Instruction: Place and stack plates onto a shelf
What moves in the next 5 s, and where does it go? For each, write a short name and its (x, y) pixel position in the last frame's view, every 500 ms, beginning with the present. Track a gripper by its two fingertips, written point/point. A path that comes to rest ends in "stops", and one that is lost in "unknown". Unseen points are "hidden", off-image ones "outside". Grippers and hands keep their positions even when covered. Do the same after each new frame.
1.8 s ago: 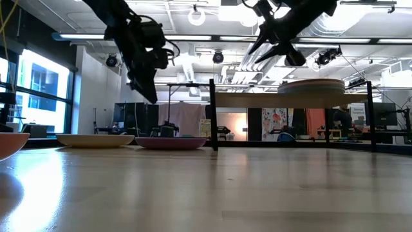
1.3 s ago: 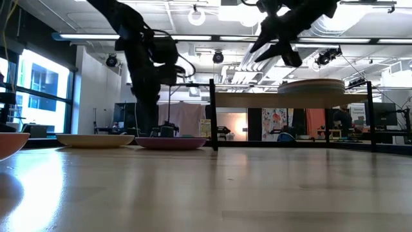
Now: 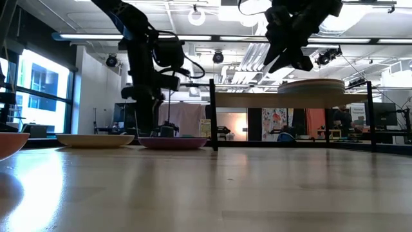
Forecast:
purple plate: (172, 143) (173, 143) (174, 143) (172, 143) (166, 137) (172, 103) (180, 62) (189, 22) (209, 28) (232, 47) (241, 60)
robot's left gripper: (154, 130)/(152, 131) (159, 135)/(156, 136) (158, 142)/(156, 144) (157, 146)/(156, 148) (159, 138)/(158, 138) (164, 104)/(164, 104) (177, 46)/(177, 46) (190, 17)/(190, 17) (207, 17)/(207, 17) (228, 47)/(228, 47) (232, 66)/(232, 66)
robot's right gripper: (266, 65)/(269, 71) (266, 65)/(270, 71) (266, 65)/(270, 71) (266, 65)/(270, 71) (265, 65)/(269, 71) (265, 65)/(269, 71) (247, 49)/(250, 56) (237, 5)/(238, 13) outside (254, 1)/(255, 7) (258, 12)/(260, 18)

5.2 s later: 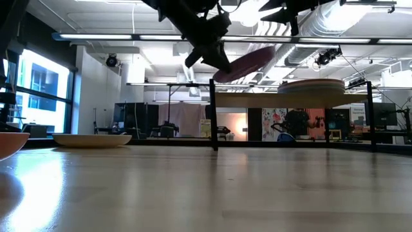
purple plate: (244, 64) (247, 70) (245, 75) (243, 80) (242, 82) (242, 81) stops
robot's left gripper: (230, 70)/(230, 70) (228, 77)/(228, 77) (228, 86)/(228, 86) (229, 88)/(229, 88) (228, 87)/(227, 88) (225, 87)/(225, 88) (226, 86)/(226, 86) (225, 86)/(225, 87) (225, 86)/(225, 87) (226, 85)/(226, 85) (223, 86)/(222, 89)
robot's right gripper: (258, 12)/(260, 18) (263, 31)/(266, 37) (263, 31)/(266, 37) (263, 31)/(266, 37) (263, 32)/(266, 38) (271, 41)/(275, 46) (270, 60)/(275, 64) (271, 70)/(276, 73) (271, 76)/(273, 77) (272, 77)/(272, 77) (270, 76)/(270, 76)

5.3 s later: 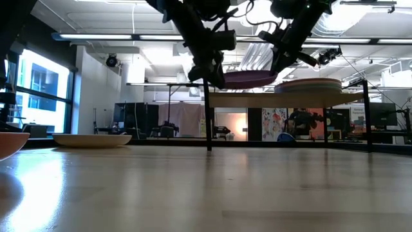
purple plate: (245, 79) (243, 78) (243, 66) (239, 79) (241, 85) (242, 86) stops
robot's left gripper: (224, 83)/(222, 87) (225, 78)/(223, 83) (210, 44)/(211, 49) (194, 22)/(197, 25) (192, 25)/(194, 28) (192, 25)/(194, 27) (192, 25)/(194, 27) (190, 27)/(193, 30) (172, 45)/(174, 47) (166, 49)/(168, 51) (164, 50)/(166, 52)
robot's right gripper: (271, 76)/(271, 76) (270, 75)/(270, 75) (268, 66)/(268, 66) (265, 75)/(265, 75) (269, 83)/(269, 83) (266, 82)/(266, 82) (265, 82)/(267, 83) (256, 70)/(258, 72) (255, 56)/(257, 60) (247, 74)/(250, 77) (247, 81)/(250, 84)

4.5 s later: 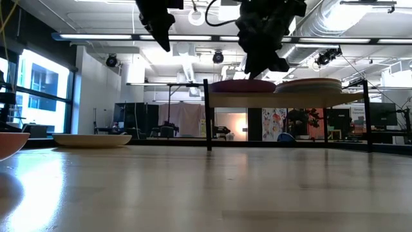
robot's left gripper: (166, 49)/(168, 51) (164, 50)/(166, 52) (155, 55)/(157, 56) (123, 79)/(123, 81) (104, 88)/(103, 91) (101, 86)/(99, 88) stops
robot's right gripper: (247, 74)/(250, 77) (247, 81)/(250, 84) (254, 69)/(257, 73) (307, 56)/(307, 60) (374, 68)/(370, 74) outside outside outside outside outside outside

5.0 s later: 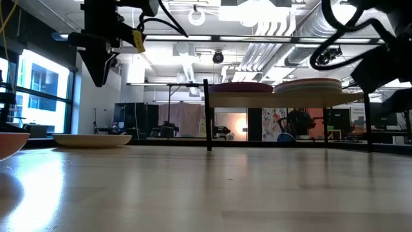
pink plate: hidden (406, 106) (332, 55) (247, 53) (245, 61) (245, 67) (242, 70) (241, 73) (241, 78) (240, 81) (240, 84)
robot's left gripper: (103, 84)/(100, 87) (106, 85)/(103, 87) (111, 86)/(108, 88) (114, 90)/(112, 92) (123, 93)/(123, 96) (126, 95)/(127, 97) (130, 95)/(132, 97) stops
robot's right gripper: outside outside (335, 58)/(335, 58) (272, 53)/(272, 53) (268, 61)/(268, 61) (266, 69)/(266, 69) (270, 72)/(270, 72) (270, 74)/(270, 74) (270, 77)/(270, 77) (267, 79)/(267, 79) (265, 84)/(265, 84)

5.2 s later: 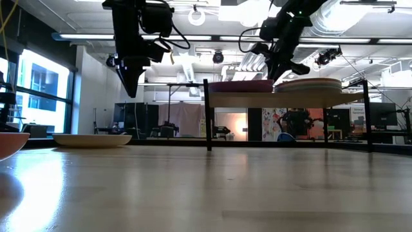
robot's left gripper: (131, 96)/(133, 98) (131, 96)/(133, 98) (131, 96)/(133, 98) (137, 96)/(139, 97) (137, 96)/(139, 97) (138, 96)/(140, 97) (134, 98)/(136, 98) (106, 95)/(106, 95) (77, 83)/(72, 81) (40, 65)/(21, 61) (7, 82)/outside
robot's right gripper: (269, 85)/(269, 85) (269, 86)/(269, 86) (269, 85)/(269, 85) (267, 84)/(267, 84) (267, 83)/(269, 84) (266, 81)/(271, 84) (264, 62)/(268, 66) (255, 39)/(259, 46) (249, 15)/(253, 23) outside outside

